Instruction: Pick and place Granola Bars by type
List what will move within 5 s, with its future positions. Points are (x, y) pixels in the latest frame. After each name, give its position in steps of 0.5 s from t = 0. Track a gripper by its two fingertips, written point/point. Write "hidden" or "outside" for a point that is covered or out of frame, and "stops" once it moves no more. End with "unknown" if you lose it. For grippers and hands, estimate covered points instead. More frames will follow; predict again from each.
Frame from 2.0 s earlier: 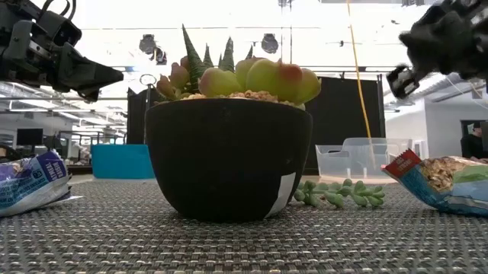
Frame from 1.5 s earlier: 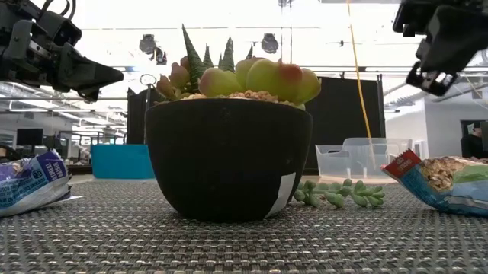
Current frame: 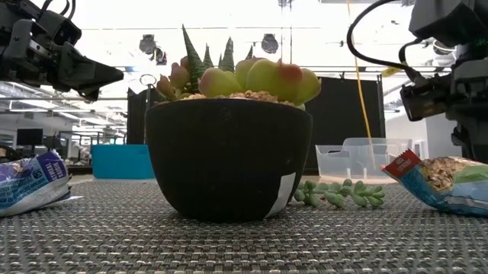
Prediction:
blue granola bar with red ends: hidden hidden (422, 119) hidden hidden hidden (354, 56) (364, 78) (366, 112) (364, 139) (363, 154)
robot's right gripper: (482, 163)/(481, 171) (481, 167)/(481, 168) (418, 128)/(418, 128) (378, 48)/(378, 48) outside outside (357, 25)/(357, 25) (367, 56)/(367, 56) (356, 87)/(356, 87) (360, 129)/(360, 129) (362, 140)/(362, 140)

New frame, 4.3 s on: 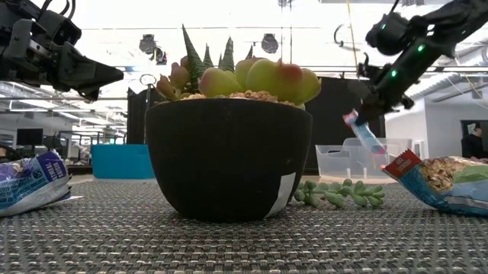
blue granola bar with red ends: (365, 133) (363, 148) (361, 164) (361, 170) stops
robot's right gripper: (358, 114)/(358, 114) (362, 139)/(362, 139) (354, 136)/(357, 136) (335, 126)/(342, 127) (308, 65)/(303, 75) outside/(366, 9) outside outside outside outside (473, 97)/(473, 98)

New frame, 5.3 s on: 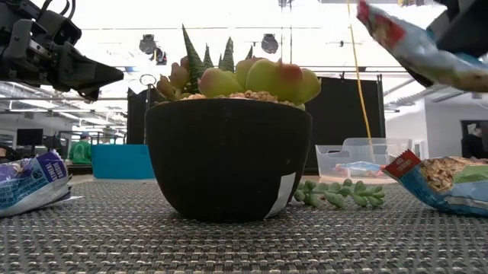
blue granola bar with red ends: (425, 50) (409, 46) (377, 27) (362, 41) (349, 94) (346, 138) (348, 153) (349, 156) (348, 169) stops
robot's right gripper: (430, 45)/(430, 45) (413, 42)/(413, 42) (378, 26)/(378, 26) (361, 29)/(361, 29) (350, 84)/(350, 84) (347, 132)/(347, 132) (351, 140)/(351, 140) (351, 140)/(351, 140) (347, 139)/(352, 141) (310, 85)/(311, 92) outside/(351, 15)

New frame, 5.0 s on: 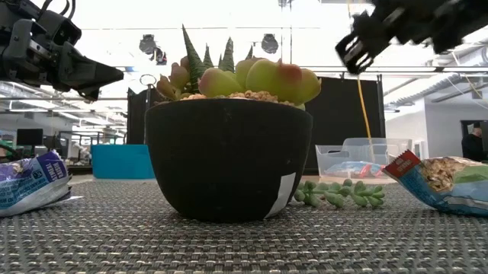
blue granola bar with red ends: (459, 185) (459, 185) (459, 185) (457, 184) (451, 183) (445, 182) (442, 182) (442, 182) (441, 180) (435, 180) (393, 72)
robot's right gripper: outside/(351, 15) outside outside outside (467, 187)/(467, 187) (439, 167)/(439, 167) (421, 93)/(421, 93) (467, 143)/(456, 149) (469, 168)/(460, 176) (462, 170)/(461, 170) (400, 73)/(400, 73)

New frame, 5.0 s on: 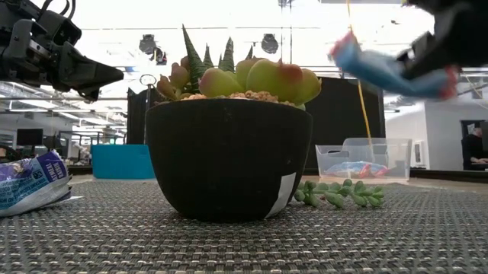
blue granola bar with red ends: (393, 72) (360, 44) (351, 62) (358, 110) (363, 149) (361, 155) (360, 157) (360, 157) (326, 107) (435, 12) hidden
robot's right gripper: (400, 73)/(400, 73) (354, 17)/(354, 17) (351, 66)/(351, 66) (367, 121)/(367, 121) (367, 144)/(367, 144) (363, 150)/(363, 150) (362, 150)/(363, 150) (362, 150)/(362, 150) (327, 101)/(327, 101) outside outside

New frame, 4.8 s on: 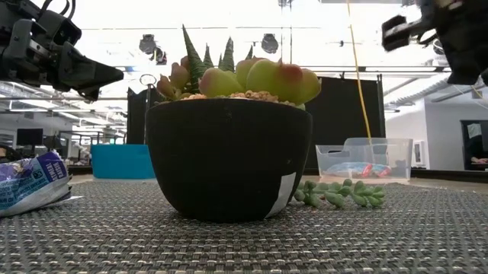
blue granola bar with red ends: hidden (320, 52) (344, 96) (359, 131) (358, 146) (358, 154) (358, 167) stops
robot's right gripper: outside (322, 50)/(322, 50) (354, 98)/(354, 98) (360, 123)/(360, 123) (362, 137)/(362, 136) (355, 138)/(361, 136) (348, 94)/(354, 96) (361, 91)/(364, 94) (365, 90)/(367, 94) stops

